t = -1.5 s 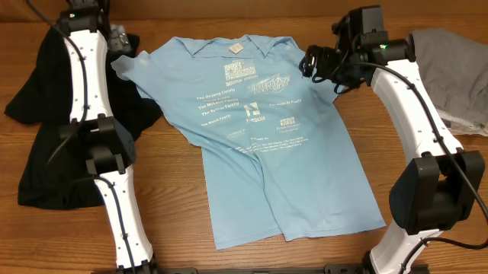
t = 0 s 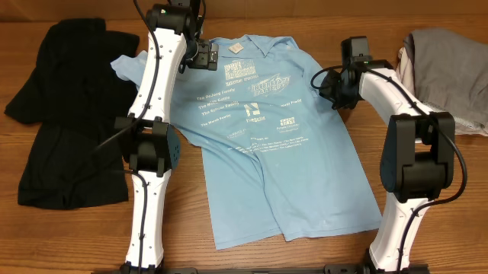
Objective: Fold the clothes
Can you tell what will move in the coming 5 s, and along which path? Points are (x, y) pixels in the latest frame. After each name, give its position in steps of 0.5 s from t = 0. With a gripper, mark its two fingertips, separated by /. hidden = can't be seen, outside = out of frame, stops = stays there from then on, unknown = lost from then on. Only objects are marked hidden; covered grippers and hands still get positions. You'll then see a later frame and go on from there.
light blue printed T-shirt: (261, 137) (265, 135) (270, 133) (274, 132) (274, 132) (274, 132) (274, 132) (277, 132) (290, 134) (305, 135) (307, 135)
robot's left gripper: (177, 64)/(211, 65) (177, 63)/(211, 64) (176, 62)/(210, 63) (176, 58)/(210, 62) (167, 71)/(204, 75) (167, 75)/(206, 79) (189, 100)/(225, 108) (195, 87)/(231, 95) (191, 72)/(227, 80) (193, 81)/(227, 89) (158, 82)/(192, 84)
robot's right gripper: (323, 93)/(333, 99) (343, 77)/(343, 77) (362, 22)/(386, 41) (355, 74)/(381, 96) (329, 115)/(361, 131) (323, 149)/(359, 165) (315, 166)/(344, 184) (317, 159)/(342, 177) (352, 148)/(370, 174) (392, 138)/(401, 166) (388, 124)/(406, 154)

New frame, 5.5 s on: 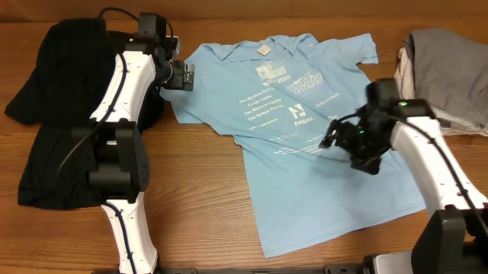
light blue printed T-shirt: (307, 135) (307, 135) (313, 137) (321, 138) (321, 138) (318, 139) (308, 141) (294, 142) (289, 143) (292, 144) (295, 147)
robot's left gripper: (156, 82)/(189, 83) (156, 82)/(190, 83) (156, 88)/(189, 89) (157, 98)/(190, 98) (166, 112)/(196, 118) (179, 119)/(179, 119) (155, 113)/(155, 113) (125, 107)/(125, 107) (124, 143)/(124, 143) (144, 173)/(145, 173) (178, 192)/(178, 191)
robot's right gripper: (320, 148)/(351, 166) (312, 177)/(340, 198) (350, 166)/(367, 198) (384, 161)/(393, 195) (380, 161)/(395, 192) (381, 160)/(397, 189) (368, 160)/(384, 187) (329, 173)/(355, 192) (302, 200)/(335, 213) (297, 181)/(331, 195) (306, 166)/(338, 181)

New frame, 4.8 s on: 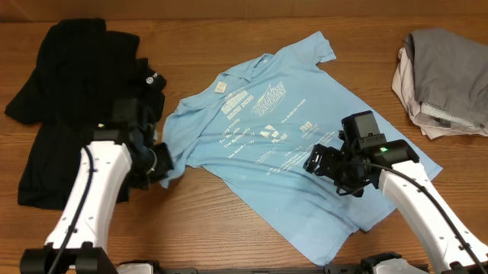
light blue printed T-shirt: (294, 145) (296, 150) (295, 156) (292, 158) (292, 158) (292, 158) (292, 158) (286, 157) (277, 155) (267, 153) (265, 152)
robot's left gripper: (166, 177)/(166, 177) (178, 216)/(178, 216) (160, 225)/(170, 220) (179, 163)/(196, 157) (205, 126)/(220, 128) (212, 120)/(223, 123) (218, 121)/(218, 121) (184, 114)/(186, 114) (150, 115)/(165, 114) (156, 81)/(180, 81) (212, 54)/(232, 62)
robot's right gripper: (305, 167)/(336, 183) (306, 165)/(338, 179) (306, 163)/(337, 177) (305, 161)/(337, 175) (305, 161)/(337, 175) (305, 161)/(337, 175) (305, 160)/(337, 174) (305, 160)/(337, 174) (309, 152)/(340, 166) (352, 136)/(365, 144) (352, 138)/(357, 141)

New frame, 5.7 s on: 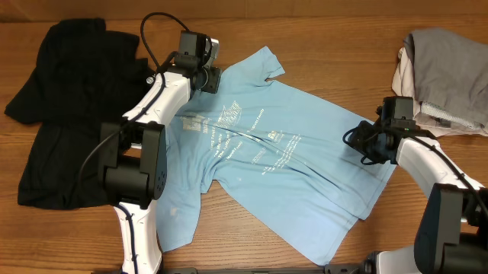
light blue printed T-shirt: (265, 152) (265, 152) (265, 152) (265, 152) (265, 152) (263, 149) (261, 148) (259, 147) (261, 143) (265, 138) (266, 135)
robot's left gripper: (199, 73)/(216, 77) (195, 72)/(207, 74) (199, 76)/(207, 78) (201, 75)/(213, 78) (206, 78)/(208, 79) (191, 55)/(191, 55) (148, 59)/(148, 59) (148, 61)/(148, 61) (147, 67)/(147, 67) (151, 75)/(153, 75) (150, 79)/(156, 78)
robot's right gripper: (350, 138)/(360, 145) (347, 136)/(363, 147) (345, 136)/(364, 148) (345, 135)/(364, 148) (345, 136)/(364, 148) (345, 134)/(364, 147) (345, 125)/(364, 136) (347, 108)/(366, 118) (348, 91)/(367, 100) (349, 70)/(367, 79) (349, 63)/(368, 71)

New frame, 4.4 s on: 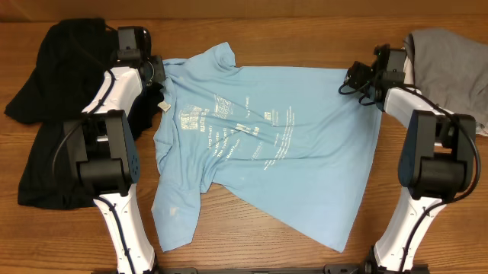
robot's left gripper: (150, 72)/(152, 71) (151, 79)/(155, 78) (147, 79)/(160, 77) (146, 58)/(172, 57) (137, 38)/(177, 36) (124, 76)/(171, 72) (139, 143)/(178, 130) (160, 225)/(182, 197) (170, 247)/(185, 219) (184, 221)/(184, 221) (182, 207)/(182, 206)
robot's right gripper: (348, 73)/(367, 82) (349, 64)/(368, 72) (347, 63)/(370, 72) (348, 53)/(379, 64) (363, 47)/(397, 67) (400, 76)/(442, 104) (383, 163)/(414, 199) (369, 189)/(388, 230) (363, 192)/(383, 229) (364, 192)/(385, 229) (364, 201)/(385, 235)

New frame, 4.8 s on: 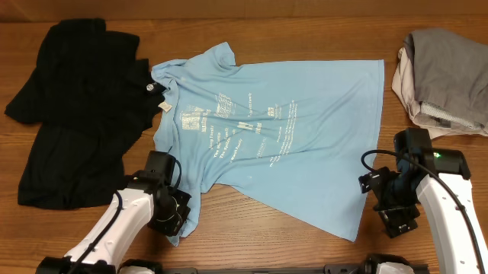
light blue printed T-shirt: (267, 134) (269, 133) (271, 131) (271, 130) (271, 130) (271, 127) (271, 124) (271, 121) (268, 119) (265, 117) (264, 117)
robot's left gripper: (184, 220)/(184, 219) (177, 182)/(177, 182) (172, 178)/(172, 178) (169, 177)/(169, 177) (167, 177)/(168, 177) (160, 162)/(160, 162) (145, 147)/(145, 147) (136, 152)/(136, 151) (134, 150)/(134, 150) (150, 120)/(150, 120) (158, 109)/(158, 109)
robot's right gripper: (364, 194)/(385, 230) (359, 208)/(377, 243) (346, 220)/(357, 251) (343, 227)/(350, 252) (343, 218)/(343, 219) (368, 207)/(368, 207) (392, 193)/(392, 193) (400, 195)/(400, 195) (399, 187)/(399, 187) (392, 166)/(392, 166) (383, 149)/(383, 149)

